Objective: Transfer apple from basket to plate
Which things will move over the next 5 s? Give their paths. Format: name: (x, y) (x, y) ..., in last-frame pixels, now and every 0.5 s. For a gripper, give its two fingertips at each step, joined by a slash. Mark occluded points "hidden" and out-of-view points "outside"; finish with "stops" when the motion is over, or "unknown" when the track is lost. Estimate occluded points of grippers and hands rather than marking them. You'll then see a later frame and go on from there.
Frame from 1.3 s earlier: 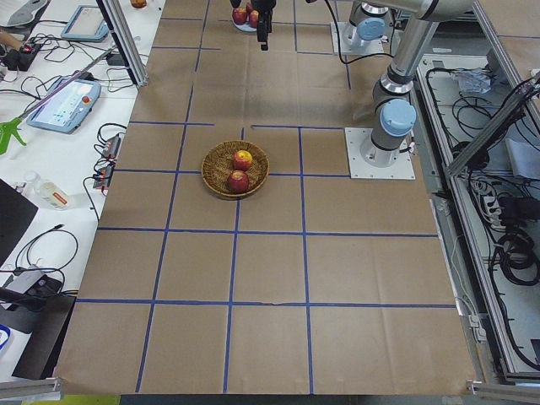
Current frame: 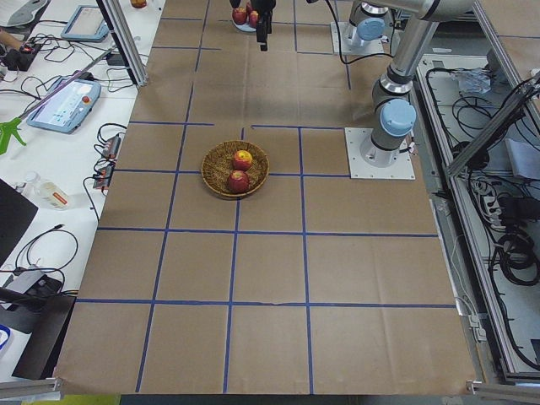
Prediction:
red-yellow apple: (242, 160) (242, 160) (242, 160) (242, 160) (242, 160) (242, 160) (243, 160) (243, 160) (241, 158) (240, 148) (242, 118)
robot's left gripper: (265, 51)/(269, 35) (258, 65)/(265, 49) (250, 114)/(261, 97) (241, 146)/(253, 130) (236, 157)/(248, 142) (236, 164)/(248, 148) (238, 167)/(249, 151) (239, 168)/(249, 152) (239, 168)/(246, 157) (233, 160)/(240, 150) (233, 126)/(239, 117)

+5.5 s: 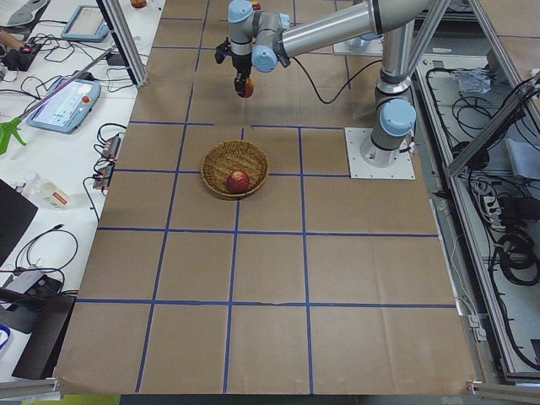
red-yellow apple: (245, 88) (246, 82) stops
robot's left gripper: (243, 96)/(246, 87) (245, 84)/(248, 76) (247, 83)/(249, 76) (246, 85)/(249, 78) (246, 86)/(249, 79) (245, 86)/(248, 77) (241, 76)/(246, 63) (235, 54)/(241, 40) (239, 42)/(248, 28) (248, 50)/(257, 34) (245, 53)/(253, 38)
robot's right gripper: outside outside outside outside outside outside outside outside (258, 3)/outside (248, 35)/(251, 23) (242, 64)/(245, 52)

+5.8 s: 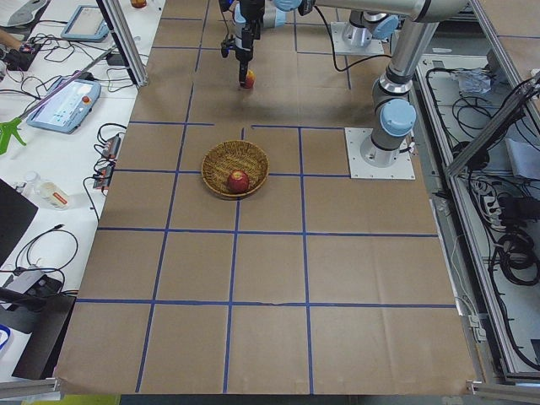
red-yellow apple: (246, 78) (246, 77) (239, 66) (235, 59) hidden hidden hidden hidden hidden (242, 8) (242, 8)
robot's right gripper: (244, 85)/(246, 73) (248, 87)/(250, 75) (243, 82)/(244, 75) (237, 52)/(238, 44) (239, 12)/(239, 4) outside outside (251, 5)/outside (253, 7)/(251, 2) (253, 6)/outside outside

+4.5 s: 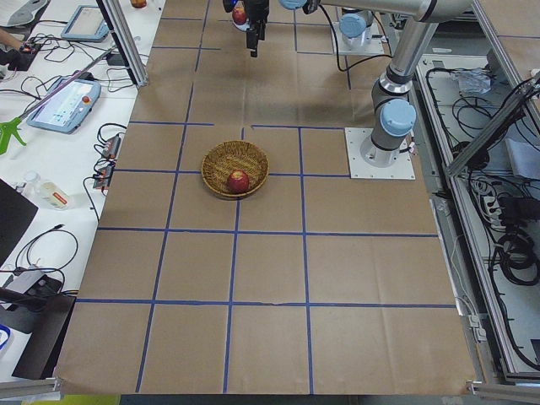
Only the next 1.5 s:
robot's right gripper: (253, 6)/outside outside outside outside

